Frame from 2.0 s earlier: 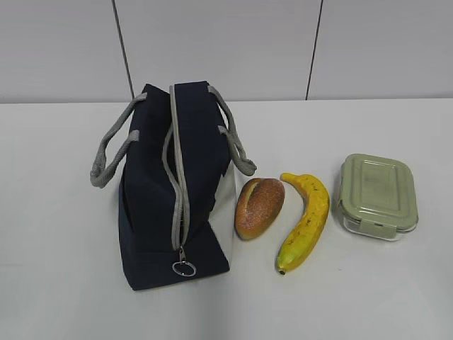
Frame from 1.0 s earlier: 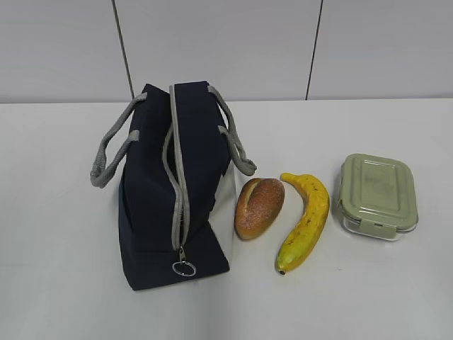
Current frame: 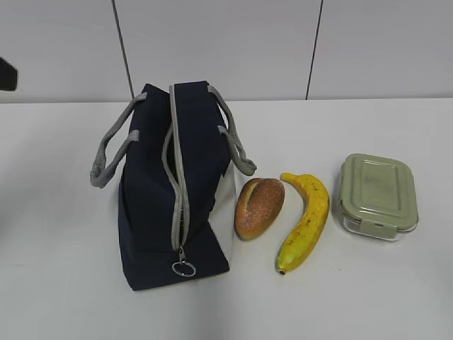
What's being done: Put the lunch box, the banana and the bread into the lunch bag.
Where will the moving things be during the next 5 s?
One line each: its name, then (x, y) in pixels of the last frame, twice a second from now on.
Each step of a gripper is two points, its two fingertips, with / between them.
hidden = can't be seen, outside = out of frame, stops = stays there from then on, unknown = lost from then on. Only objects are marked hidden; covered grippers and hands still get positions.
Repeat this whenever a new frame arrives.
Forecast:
robot's left gripper: outside/(12, 83) (106, 97)/(129, 90) (122, 116)/(156, 106) (125, 131)/(157, 122) (140, 141)/(146, 139) (146, 130)/(146, 130) (143, 132)/(143, 132) (137, 133)/(137, 133) stops
robot's right gripper: outside outside outside outside outside outside outside outside (442, 248)/outside (401, 206)/(443, 215) (398, 199)/(433, 214)

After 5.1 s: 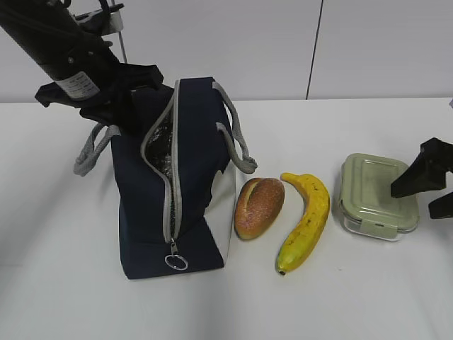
green-lidded lunch box: (378, 196) (378, 196) (378, 196) (378, 196) (372, 194) (364, 192) (336, 167) (284, 129) (231, 91) (208, 93) (205, 123)
robot's left gripper: (137, 133)/(137, 133) (138, 133)/(139, 133) (139, 133)/(139, 133) (139, 133)/(139, 133) (139, 133)/(139, 133) (139, 133)/(139, 133) (142, 132)/(142, 132) (147, 129)/(147, 129) (145, 127)/(145, 127) (147, 126)/(147, 126) (148, 124)/(148, 124)
robot's right gripper: (396, 196)/(429, 212) (401, 197)/(431, 216) (398, 202)/(427, 222) (391, 189)/(418, 212) (379, 193)/(403, 215) (378, 192)/(393, 208) (370, 157)/(381, 175) (325, 78)/(333, 99) (243, 53)/(255, 77) (229, 88)/(242, 109) (221, 124)/(239, 140)

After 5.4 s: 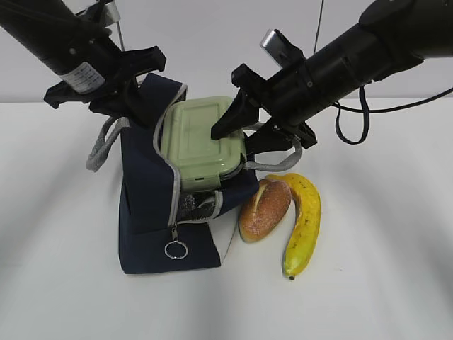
green-lidded lunch box: (202, 144) (186, 151) (176, 162) (175, 172) (177, 177) (179, 183) (179, 187) (176, 188) stops
robot's left gripper: (149, 123)/(149, 123) (148, 123)/(148, 123) (148, 122)/(148, 122) (149, 122)/(149, 122) (149, 123)/(149, 123) (148, 125)/(148, 125) (148, 126)/(148, 126) (141, 130)/(141, 130) (139, 131)/(139, 131) stops
robot's right gripper: (216, 137)/(236, 150) (185, 141)/(206, 154) (178, 161)/(198, 173) (183, 178)/(202, 190) (180, 179)/(203, 193) (175, 155)/(199, 168) (201, 107)/(228, 114) (282, 144)/(312, 143) (299, 204)/(330, 204) (288, 225)/(328, 230) (288, 218)/(323, 221)

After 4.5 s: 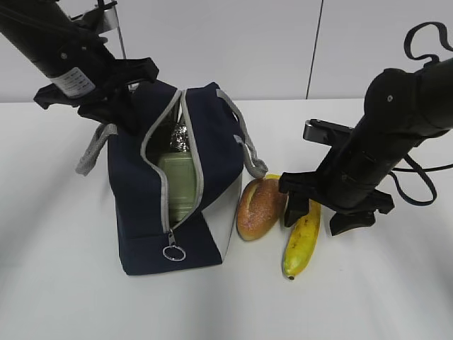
yellow banana: (303, 222) (303, 222) (307, 225) (281, 190) (256, 159) (239, 150) (249, 138) (238, 152) (239, 147) (247, 112) (237, 74)
robot's right gripper: (289, 225)/(328, 229) (287, 218)/(323, 222) (299, 218)/(319, 219) (314, 140)/(336, 139) (244, 160)/(266, 165) (230, 145)/(252, 151) (244, 130)/(265, 134) (233, 146)/(254, 150) (232, 153)/(253, 156) (244, 109)/(265, 112) (250, 50)/(268, 64)

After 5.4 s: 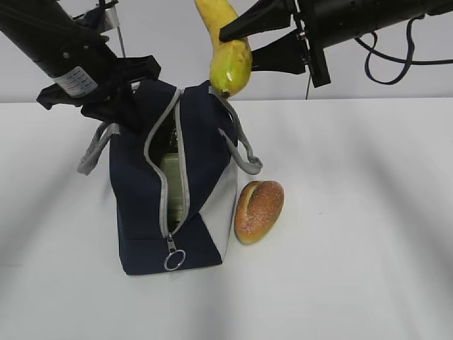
navy lunch bag: (173, 177) (173, 177) (173, 177) (173, 177) (177, 174) (180, 171) stops
green-lidded lunch box: (173, 189) (173, 189) (173, 189) (173, 189) (178, 188) (183, 188) stops
yellow banana: (225, 41) (200, 66) (189, 72) (177, 78) (186, 100) (197, 123) (212, 147) (193, 153) (191, 157) (182, 168) (175, 175)
robot's left gripper: (141, 131)/(141, 131) (141, 131)/(141, 131) (141, 130)/(141, 130) (141, 130)/(141, 130) (146, 128)/(146, 128) (146, 118)/(146, 118) (146, 116)/(146, 116) (146, 116)/(146, 116) (152, 117)/(152, 117) stops
robot's right gripper: (224, 39)/(236, 63) (195, 71)/(205, 94) (191, 76)/(200, 99) (178, 82)/(188, 105) (180, 106)/(191, 126) (194, 125)/(207, 141) (210, 146)/(224, 158) (183, 153)/(199, 166) (173, 142)/(198, 162) (174, 123)/(205, 142) (196, 122)/(230, 133)

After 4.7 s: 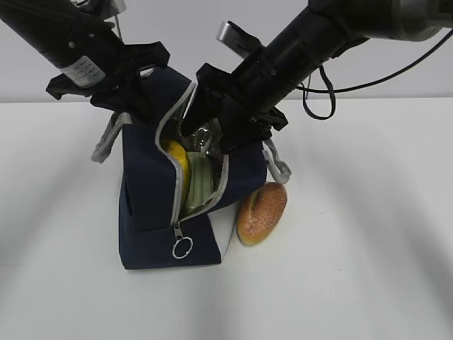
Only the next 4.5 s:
brown bread roll: (262, 213) (260, 212) (260, 212) (260, 212) (260, 212) (257, 212) (275, 198) (324, 166) (293, 108) (237, 91)
robot's right gripper: (186, 134)/(218, 147) (207, 83)/(244, 94) (275, 139)/(316, 144) (286, 198)/(326, 211) (265, 214)/(300, 237) (249, 196)/(280, 218) (247, 204)/(267, 218) (311, 164)/(330, 176) (289, 57)/(301, 76) (238, 73)/(251, 92)

